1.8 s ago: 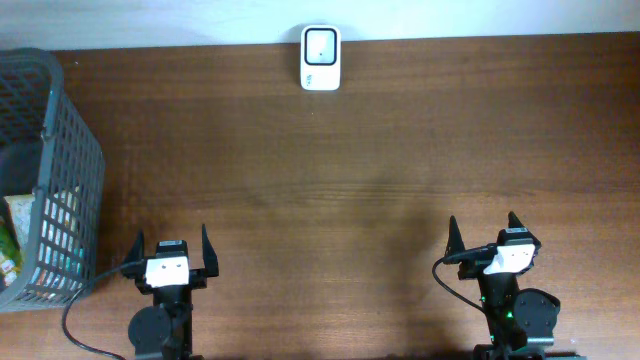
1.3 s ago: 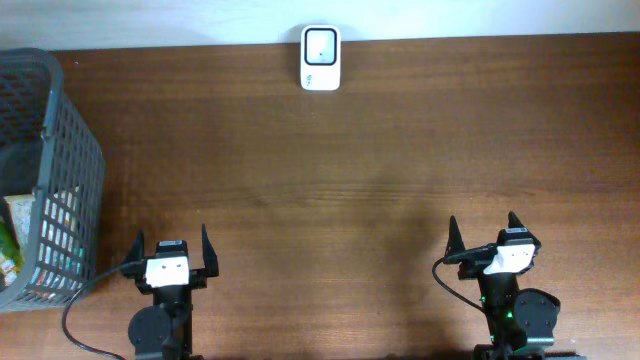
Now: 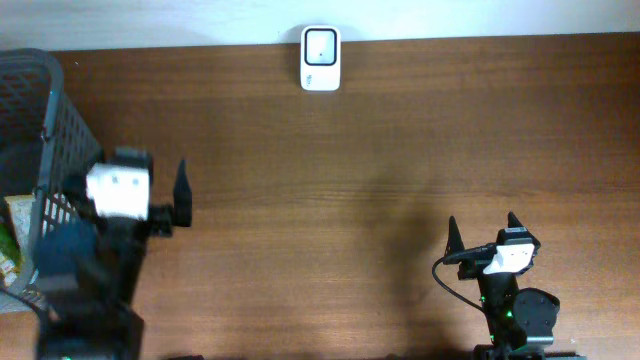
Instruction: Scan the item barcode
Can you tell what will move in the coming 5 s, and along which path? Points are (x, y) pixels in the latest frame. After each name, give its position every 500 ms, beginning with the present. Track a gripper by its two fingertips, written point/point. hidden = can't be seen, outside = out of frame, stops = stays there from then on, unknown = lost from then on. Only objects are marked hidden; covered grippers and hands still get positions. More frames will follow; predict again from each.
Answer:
green snack pouch: (6, 252) hidden hidden hidden hidden hidden (214, 103) (271, 181) (271, 191) stops
robot's left gripper: (104, 148)/(178, 158) (140, 92)/(201, 105) outside outside/(9, 230) outside/(7, 261) outside (230, 135)/(230, 135) (244, 215)/(263, 212) outside outside (33, 275)/(54, 247)

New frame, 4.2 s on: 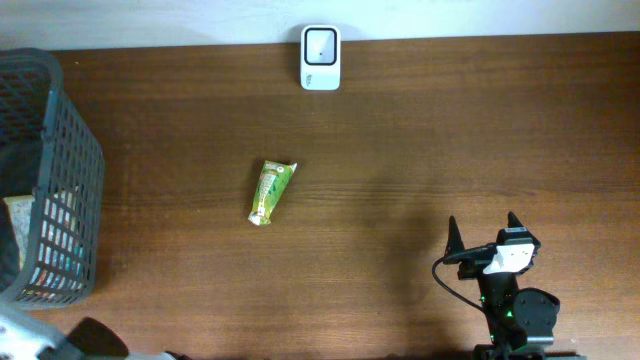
green snack pouch: (271, 191) (271, 191) (271, 191) (271, 191) (271, 191) (271, 191) (277, 192) (283, 192) (289, 193) stops
orange tissue pack: (47, 277) hidden hidden hidden hidden hidden hidden hidden (229, 195) stops
robot's left gripper: outside outside/(18, 224) (44, 267)/(50, 259) (26, 262)/(47, 232) (61, 265)/(61, 265) outside (150, 75)/(150, 75) (228, 170)/(228, 170) (260, 191)/(268, 192) outside/(3, 137) outside/(21, 210)

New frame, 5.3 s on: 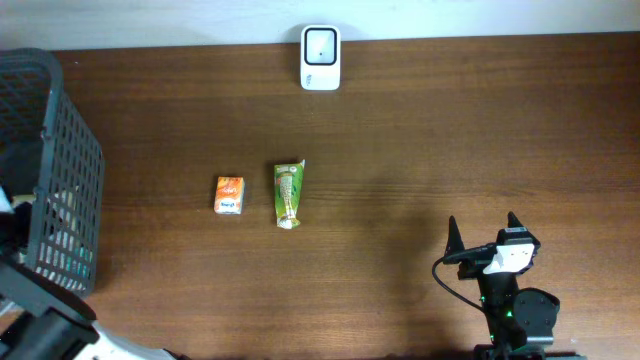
orange tissue pack: (229, 195) (229, 195) (229, 195) (234, 193) (240, 191) (263, 194) stops
pale yellow snack bag: (42, 224) hidden hidden (108, 120) (208, 187) (230, 188) stops
teal tissue pack: (73, 257) (73, 257) (73, 257) hidden hidden hidden (73, 257) (54, 253) (36, 249) (17, 245) (181, 196)
robot's left gripper: (14, 258)/(58, 226) (41, 249)/(49, 244) outside (186, 142)/(190, 142) (207, 188)/(209, 187) (169, 128)/(218, 108) outside (9, 265)/(47, 229) (52, 262)/(77, 245) (15, 229)/(15, 229) (169, 39)/(169, 39)

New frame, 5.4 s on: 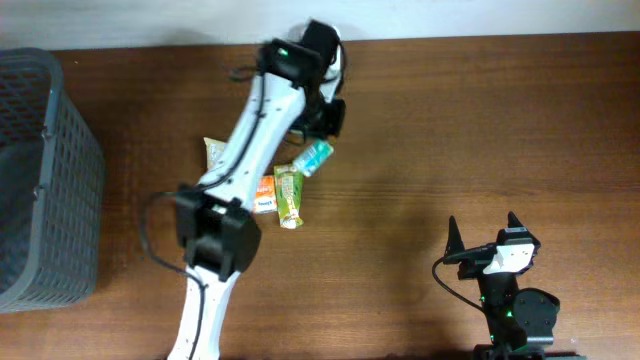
teal tissue pack: (313, 157) (352, 193) (352, 193) (352, 193) (352, 193) (352, 193) (362, 189) (357, 199) (359, 201) (360, 184) (363, 119)
robot's left gripper: (327, 136)/(327, 136) (301, 147)/(348, 149) (124, 78)/(180, 72) (108, 80)/(162, 73) stops
robot's right gripper: (452, 217)/(505, 213) (452, 217)/(506, 213) (445, 217)/(499, 208) (425, 166)/(470, 156) (338, 159)/(361, 154) (328, 198)/(334, 197) (391, 172)/(404, 171) (354, 222)/(371, 218) (364, 201)/(373, 197) (369, 173)/(369, 173) (373, 115)/(373, 115)

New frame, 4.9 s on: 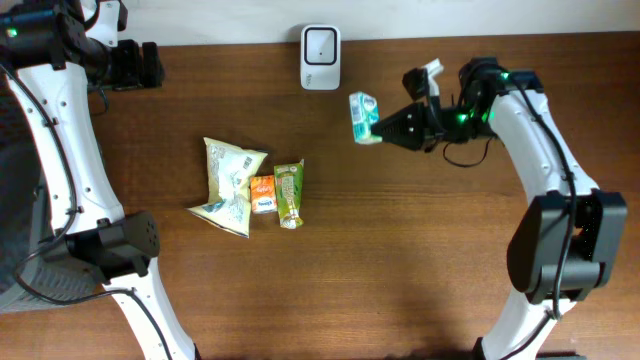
green snack pouch: (289, 193) (289, 193) (289, 193) (289, 193) (289, 193) (289, 193) (289, 193) (289, 193) (296, 184) (330, 141) (365, 101)
teal tissue pack: (365, 118) (357, 123) hidden hidden hidden (516, 140) (514, 156) (511, 175) stops
robot's right gripper: (371, 128)/(371, 128) (365, 132)/(365, 132) (336, 35)/(336, 34) (330, 39)/(331, 39) (341, 55)/(342, 55) (518, 130)/(519, 130) (481, 151)/(519, 179) (313, 138)/(351, 135) (282, 224)/(301, 217) (316, 195)/(317, 195) (372, 123)/(372, 123)

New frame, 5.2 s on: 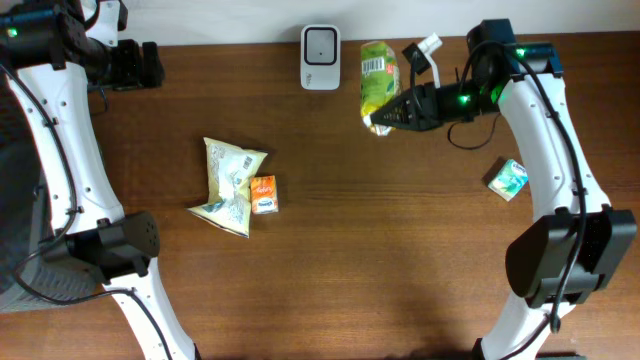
green snack pouch: (379, 86) (358, 31) (340, 41) hidden hidden (493, 152) (494, 166) stops
orange tissue pack: (263, 194) (263, 194) (263, 194) (263, 194) (263, 194) (263, 194) (263, 194) (263, 194) (264, 196) (311, 160) (379, 99)
robot's right gripper: (371, 118)/(371, 118) (358, 31)/(358, 31) (355, 55)/(355, 55) (345, 60)/(345, 60) (377, 132)/(378, 132) (475, 176)/(476, 176) (452, 141)/(476, 157) (258, 189)/(283, 184) (266, 190)/(274, 189) (300, 168)/(300, 168) (409, 91)/(409, 91)

